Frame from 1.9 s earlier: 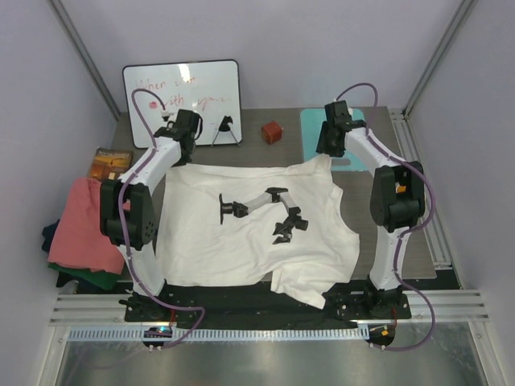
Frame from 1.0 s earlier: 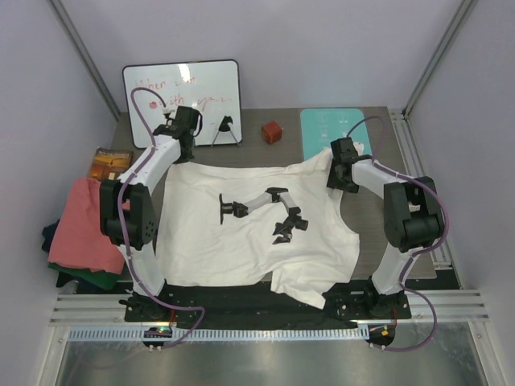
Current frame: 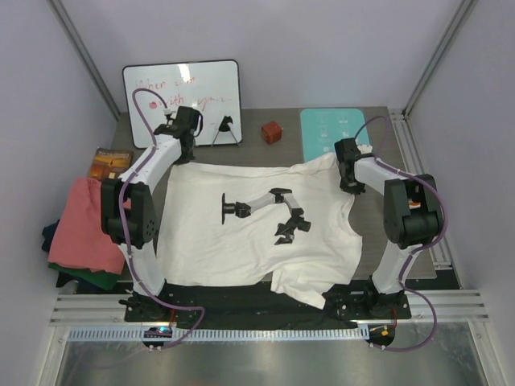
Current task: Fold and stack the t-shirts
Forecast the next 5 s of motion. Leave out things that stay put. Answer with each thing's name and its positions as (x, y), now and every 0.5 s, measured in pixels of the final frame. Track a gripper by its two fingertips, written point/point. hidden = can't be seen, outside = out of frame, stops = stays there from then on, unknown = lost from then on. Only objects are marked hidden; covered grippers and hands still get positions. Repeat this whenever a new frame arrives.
robot's right gripper: (355, 193)/(356, 193) (354, 192)/(363, 195) (344, 146)/(355, 149) (335, 149)/(345, 153) (334, 160)/(334, 160) (334, 152)/(335, 153) (334, 143)/(334, 143) (333, 147)/(339, 149) (334, 146)/(341, 148) (334, 144)/(343, 147) (331, 151)/(332, 152)

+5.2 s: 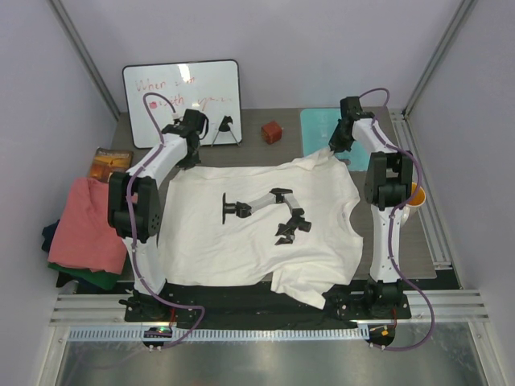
white t-shirt with black print: (262, 224) (263, 222) (263, 221) (262, 220) (261, 221) (261, 231) (261, 235) stops
robot's left gripper: (184, 168)/(184, 168) (186, 168)/(186, 168) (186, 164)/(186, 164) (180, 157)/(180, 157) (175, 153)/(175, 153) (169, 177)/(169, 177) (170, 191)/(170, 191) (170, 200)/(170, 200) (167, 200)/(167, 200) (164, 189)/(164, 189) (166, 201)/(168, 201)
robot's right gripper: (333, 151)/(333, 151) (336, 138)/(336, 138) (333, 125)/(333, 125) (335, 128)/(335, 128) (336, 145)/(336, 145) (336, 173)/(336, 173) (335, 200)/(335, 200) (335, 202)/(335, 202) (336, 198)/(336, 198) (338, 190)/(338, 190) (338, 197)/(338, 197)

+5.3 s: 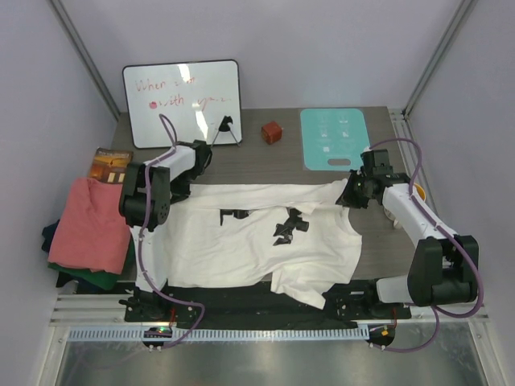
robot's left gripper: (160, 200)/(170, 202) (159, 192)/(170, 193) (167, 187)/(179, 187) (171, 175)/(182, 174) (190, 179)/(199, 179) (199, 185)/(207, 186) (200, 190)/(208, 191) stops
robot's right gripper: (338, 203)/(338, 203) (339, 209)/(342, 210) (334, 191)/(339, 194) (323, 199)/(331, 203) (317, 204)/(325, 209) (317, 208)/(317, 208) (318, 207)/(318, 207) (305, 235)/(311, 238) (300, 222)/(308, 225) (306, 248)/(317, 249) (297, 241)/(308, 241)

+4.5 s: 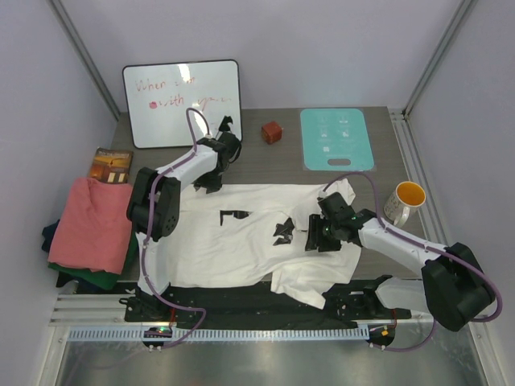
robot's right gripper: (306, 249)/(318, 250) (297, 242)/(309, 241) (288, 226)/(300, 225) (296, 229)/(308, 229) (290, 226)/(303, 226) (286, 224)/(298, 223) (289, 224)/(295, 224) (291, 216)/(291, 216) (289, 234)/(290, 234) (290, 234)/(299, 235) (314, 193)/(318, 193)

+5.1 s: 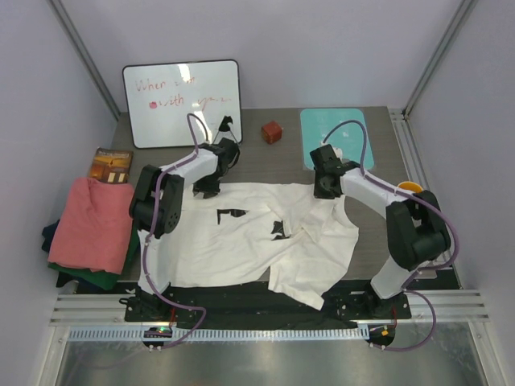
white t-shirt with black print: (258, 236) (258, 236) (260, 233) (261, 230) (263, 228) (263, 228) (263, 228) (263, 228) (263, 228) (264, 218) (264, 213)
robot's left gripper: (196, 195)/(204, 196) (198, 201)/(198, 201) (197, 197)/(197, 197) (197, 190)/(197, 190) (195, 185)/(199, 185) (192, 173)/(199, 172) (206, 219)/(218, 218) (216, 189)/(217, 189) (208, 189)/(208, 189) (206, 180)/(206, 180) (202, 175)/(209, 172)
robot's right gripper: (321, 196)/(322, 196) (331, 189)/(331, 189) (335, 186)/(335, 186) (341, 187)/(341, 187) (348, 191)/(348, 191) (356, 170)/(360, 172) (327, 208)/(331, 210) (326, 194)/(328, 195) (329, 199)/(329, 199) (330, 187)/(330, 187) (327, 179)/(328, 179)

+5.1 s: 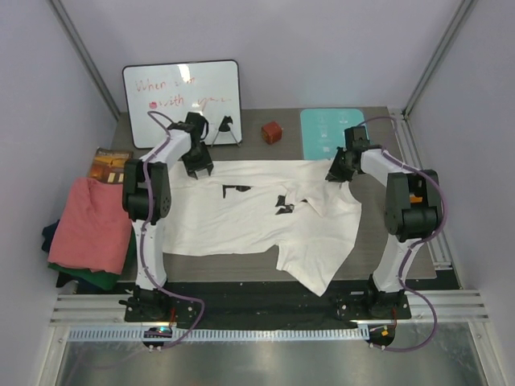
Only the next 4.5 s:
robot's left gripper: (198, 177)/(209, 173) (188, 174)/(200, 168) (194, 213)/(206, 208) (194, 213)/(206, 208) (195, 216)/(207, 212) (195, 218)/(207, 214) (195, 222)/(207, 218) (196, 222)/(207, 219) (195, 224)/(207, 220) (180, 228)/(192, 223)
robot's right gripper: (327, 178)/(329, 179) (330, 183)/(333, 184) (327, 239)/(329, 241) (332, 255)/(336, 258) (328, 260)/(334, 263) (313, 281)/(324, 282) (314, 288)/(326, 289) (315, 289)/(320, 289) (316, 287)/(316, 287) (311, 272)/(311, 272)

